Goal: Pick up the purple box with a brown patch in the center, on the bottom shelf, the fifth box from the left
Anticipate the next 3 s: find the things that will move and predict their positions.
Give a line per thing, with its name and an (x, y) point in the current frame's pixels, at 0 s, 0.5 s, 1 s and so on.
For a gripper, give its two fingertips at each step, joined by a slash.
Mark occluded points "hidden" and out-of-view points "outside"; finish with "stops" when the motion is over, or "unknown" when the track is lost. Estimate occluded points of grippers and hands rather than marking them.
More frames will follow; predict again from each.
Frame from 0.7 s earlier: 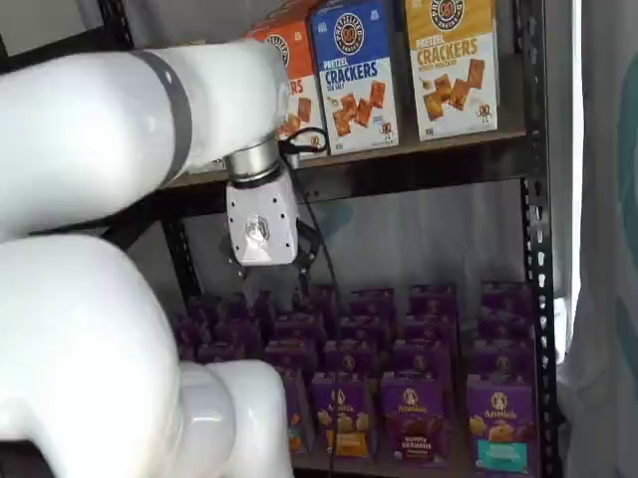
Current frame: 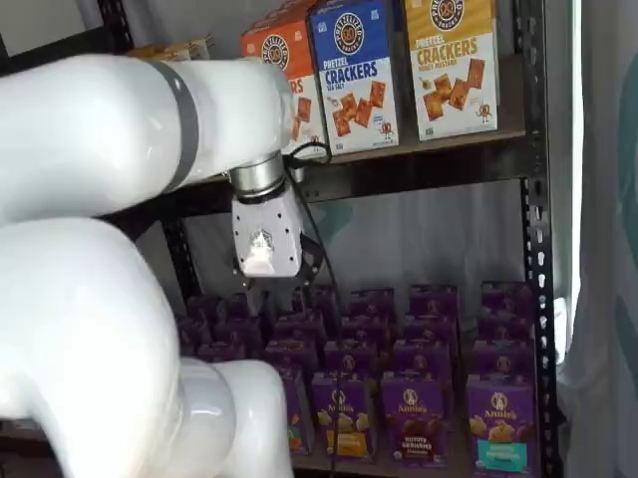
gripper: (261, 306)/(309, 306) (271, 332)/(317, 333) (288, 359)/(332, 361) (301, 375)/(344, 378) (322, 395)/(364, 396) (341, 398)/(381, 398) (346, 397)/(385, 396)

